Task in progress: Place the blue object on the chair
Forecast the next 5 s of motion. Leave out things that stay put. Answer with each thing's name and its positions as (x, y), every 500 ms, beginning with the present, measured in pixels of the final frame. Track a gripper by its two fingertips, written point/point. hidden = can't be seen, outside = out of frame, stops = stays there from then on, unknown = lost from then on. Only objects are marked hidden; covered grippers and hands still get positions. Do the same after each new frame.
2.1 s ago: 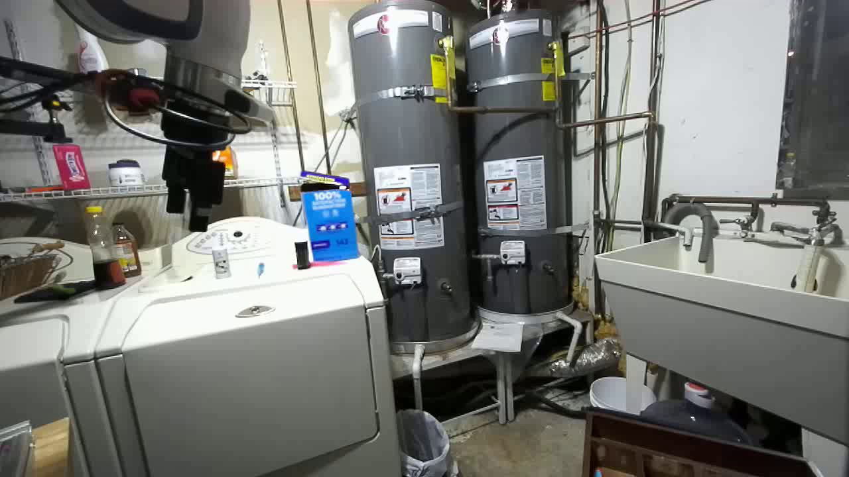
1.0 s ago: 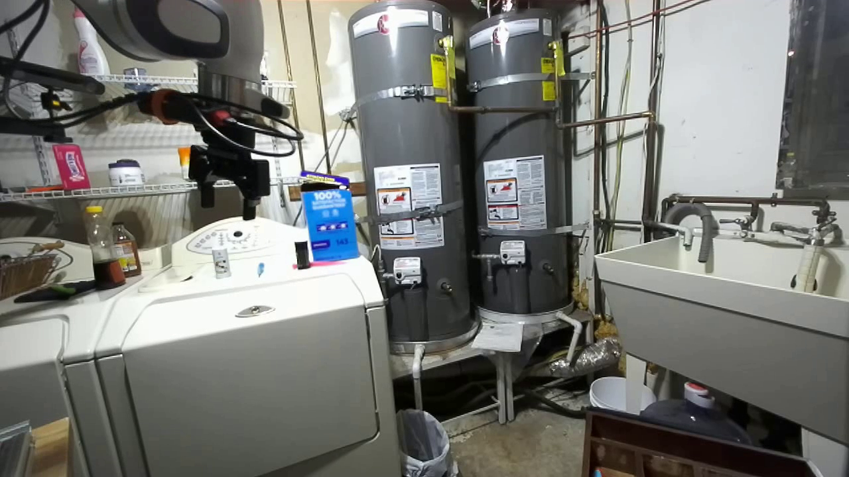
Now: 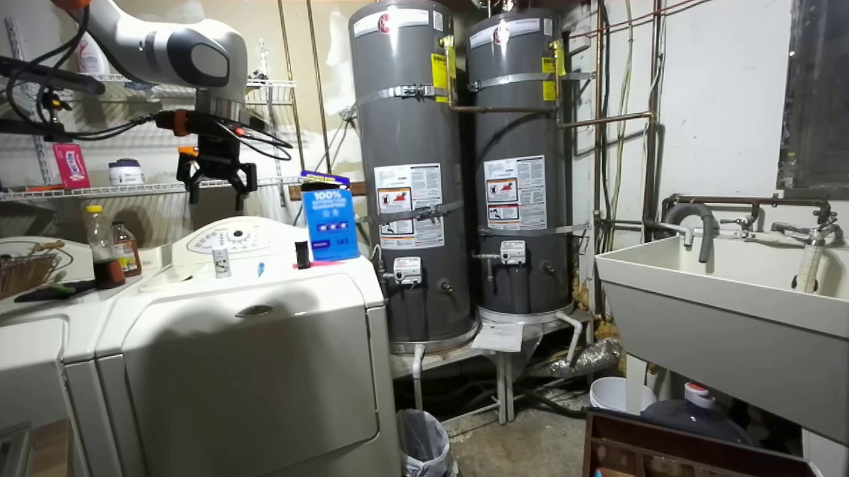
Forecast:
gripper: (238, 211)/(197, 205) (244, 214)/(202, 210) (273, 226)/(234, 229) (264, 229)/(228, 231) (260, 233)/(225, 234) (279, 241)/(247, 247) (284, 245)/(253, 251) (283, 246)/(253, 251) (273, 253)/(243, 259) (276, 260)/(249, 265) (266, 267)/(248, 269)

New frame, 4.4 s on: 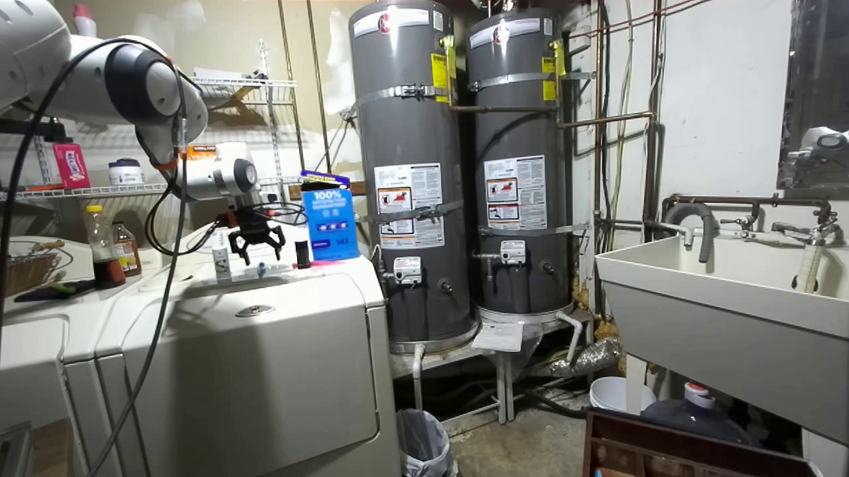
blue plastic brush: (261, 269) (260, 265) (260, 262) (259, 256) (266, 218) (273, 181) (275, 170) (281, 179) (306, 203) (339, 245) (359, 284)
gripper: (277, 259)/(249, 264) (268, 265)/(248, 267) (261, 272)/(252, 273) (260, 259)/(258, 260) (255, 207)/(253, 208) (261, 168)/(260, 169) (268, 177)/(267, 177) (263, 180)/(263, 181) (312, 195)/(311, 196) (340, 254)/(340, 255) (340, 266)/(339, 266)

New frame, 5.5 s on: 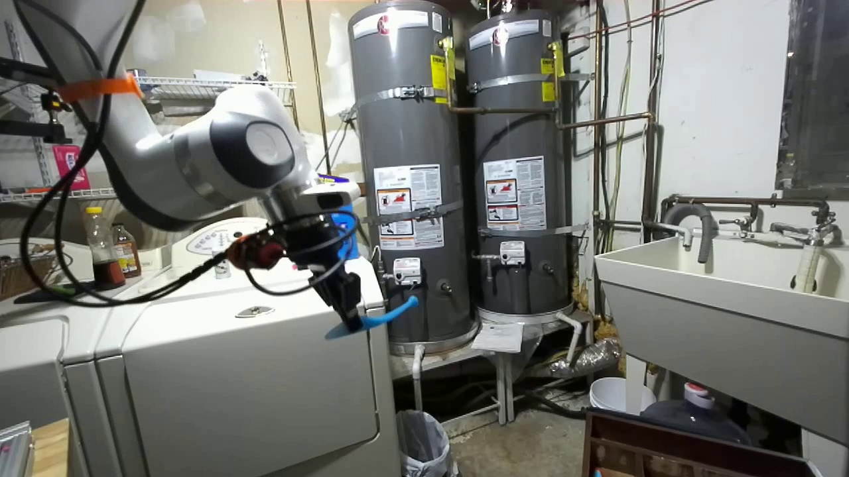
blue plastic brush: (370, 322) (412, 465) (476, 460) hidden hidden hidden (616, 472) hidden hidden hidden hidden
gripper: (356, 327)/(354, 326) (393, 476)/(391, 475) (459, 470)/(456, 468) outside/(495, 476) outside outside (621, 472)/(616, 470) outside outside outside outside

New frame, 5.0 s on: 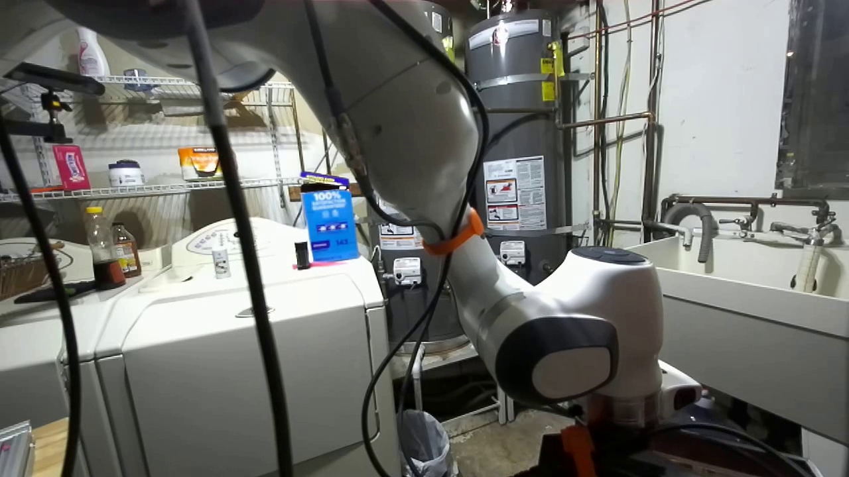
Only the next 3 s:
gripper: outside outside outside outside/(589, 476) outside outside outside

